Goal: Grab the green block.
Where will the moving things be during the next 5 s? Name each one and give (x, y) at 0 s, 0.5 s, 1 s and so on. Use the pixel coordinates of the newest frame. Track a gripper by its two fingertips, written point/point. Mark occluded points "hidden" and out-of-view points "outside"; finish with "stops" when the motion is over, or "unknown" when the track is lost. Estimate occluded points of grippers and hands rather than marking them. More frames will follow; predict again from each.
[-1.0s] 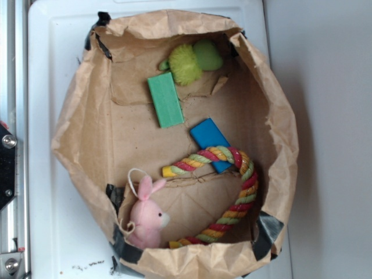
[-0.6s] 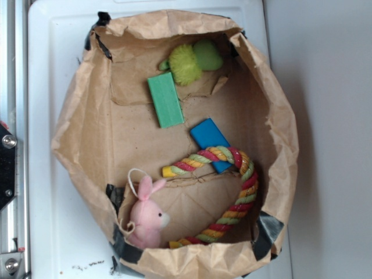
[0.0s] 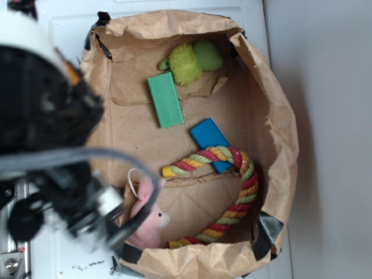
gripper: (49, 160)/(96, 110) (121, 138)/(160, 94) (151, 121)/(187, 84) (159, 116)/(195, 82) (157, 116)/(192, 83) (155, 122)/(190, 92) (169, 116)/(208, 93) (175, 105)/(218, 87) (177, 102)/(224, 87) (158, 99)/(204, 86) (150, 99)/(196, 87)

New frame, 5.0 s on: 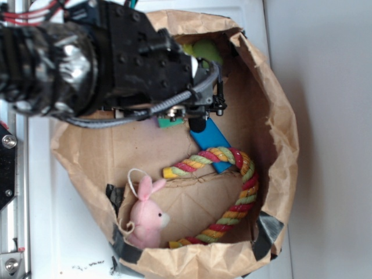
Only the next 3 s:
green block: (166, 100) (171, 99) (177, 99) (179, 98) (180, 96) (153, 90) (138, 86)
green fuzzy plush toy: (193, 62) hidden hidden (201, 59) stops
gripper: (150, 99)/(196, 87) (158, 99)/(192, 89) (164, 99)/(189, 91) (166, 94)/(190, 96) (169, 86)/(190, 104) (143, 78)/(164, 100) (128, 74)/(148, 98)

